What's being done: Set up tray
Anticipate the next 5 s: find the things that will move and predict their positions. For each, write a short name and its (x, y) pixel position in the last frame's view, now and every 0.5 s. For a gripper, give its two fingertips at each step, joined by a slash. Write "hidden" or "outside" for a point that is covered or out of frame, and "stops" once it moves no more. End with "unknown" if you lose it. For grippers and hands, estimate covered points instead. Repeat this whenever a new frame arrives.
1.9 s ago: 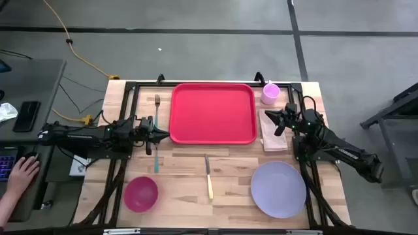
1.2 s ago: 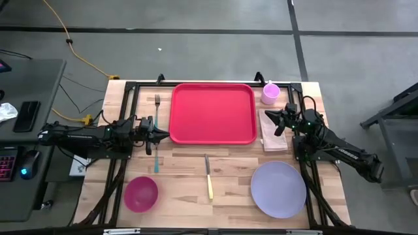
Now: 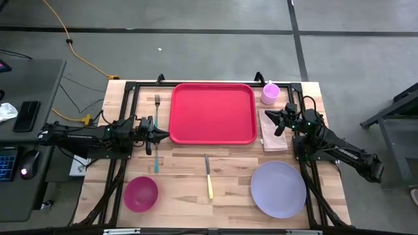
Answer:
robot's left gripper: (170, 134)/(170, 136) (170, 132)/(170, 134) (170, 132)/(170, 133) (169, 125)/(169, 125) (168, 124)/(168, 124) (168, 123)/(168, 123) (166, 119)/(167, 119) (166, 118)/(166, 118) (166, 118)/(166, 118) (167, 123)/(167, 123) (166, 123)/(167, 124)
robot's right gripper: (264, 112)/(264, 112) (264, 112)/(264, 112) (265, 111)/(265, 111) (270, 101)/(270, 101) (278, 91)/(278, 91) (273, 87)/(273, 87) (273, 88)/(273, 88) (270, 95)/(270, 94) (268, 97)/(269, 94) stops

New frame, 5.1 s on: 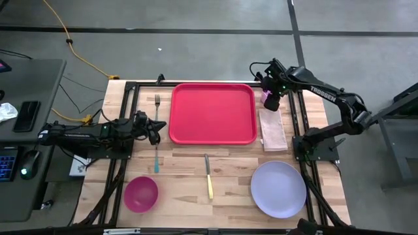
robot's right gripper: (269, 99)/(271, 94) (269, 102)/(271, 97) (270, 103)/(272, 98) (267, 104)/(269, 99) (269, 102)/(271, 98) (268, 102)/(270, 97) (266, 100)/(268, 95) (266, 98)/(267, 97) (266, 97)/(266, 97) (264, 98)/(264, 98) (253, 94)/(253, 94)

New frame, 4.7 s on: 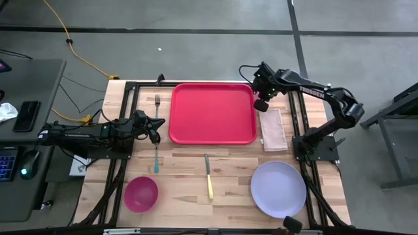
light purple cup: hidden hidden hidden (221, 105) (202, 109) (190, 118) (189, 122) (192, 123) stops
robot's left gripper: (164, 119)/(165, 120) (164, 119)/(165, 121) (165, 120)/(166, 122) (165, 119)/(166, 120) (164, 116)/(165, 117) (166, 115)/(167, 116) (175, 115)/(176, 117) (180, 112)/(181, 113) (180, 112)/(181, 113) (178, 110)/(180, 112) (179, 111)/(184, 117)
robot's right gripper: (260, 96)/(260, 96) (249, 95)/(249, 95) (239, 105)/(239, 105) (221, 110)/(221, 110) (204, 111)/(204, 111) (196, 124)/(196, 124) stops

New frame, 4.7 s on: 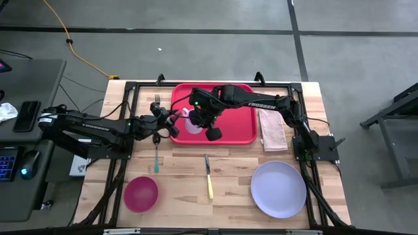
light purple cup: (193, 121) (192, 123) (191, 124) (189, 125) (187, 127) (185, 125) (182, 119) (183, 110) (184, 100) (183, 95) (181, 95)
robot's left gripper: (178, 110)/(182, 114) (178, 110)/(183, 116) (180, 109)/(183, 114) (182, 111)/(183, 113) (182, 112)/(182, 113) (179, 112)/(179, 113) (170, 104)/(171, 105) (172, 93)/(173, 93) (175, 90)/(176, 90) (172, 89)/(173, 89) (169, 89)/(170, 89)
robot's right gripper: (198, 127)/(198, 127) (196, 128)/(196, 128) (195, 134)/(195, 134) (195, 134)/(195, 134) (194, 133)/(194, 133) (195, 132)/(195, 130) (197, 123)/(196, 118) (211, 118)/(210, 114) (217, 106)/(217, 104) (226, 93)/(226, 91) (228, 85)/(228, 84)

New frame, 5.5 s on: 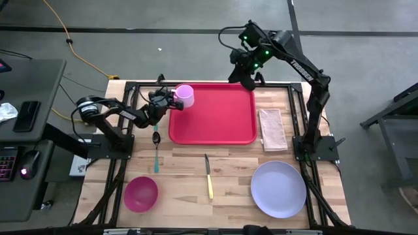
light purple cup: (184, 96) (181, 91) (181, 88) (188, 87) (186, 90) stops
robot's left gripper: (174, 90)/(174, 91) (170, 86)/(170, 86) (170, 83)/(171, 83) (177, 82)/(177, 82) (174, 85)/(175, 85) stops
robot's right gripper: (230, 83)/(229, 81) (234, 83)/(234, 81) (238, 84)/(238, 82) (241, 87)/(242, 85) stops

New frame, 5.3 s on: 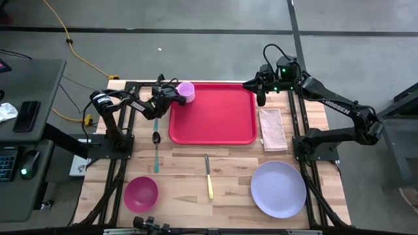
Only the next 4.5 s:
robot's left gripper: (173, 87)/(177, 89) (170, 87)/(177, 90) (168, 93)/(175, 96) (172, 100)/(179, 104) (180, 117)/(183, 123) (181, 134)/(182, 140) (180, 132)/(182, 140) (180, 137)/(181, 145) (178, 135)/(178, 142) (176, 131)/(175, 137)
robot's right gripper: (242, 86)/(243, 85) (242, 86)/(243, 85) (242, 87)/(243, 85) (242, 92)/(243, 90) (240, 106)/(240, 104) (243, 129)/(243, 128) (250, 143)/(250, 142) (259, 151)/(258, 149) (258, 153)/(258, 152) (254, 150)/(255, 149)

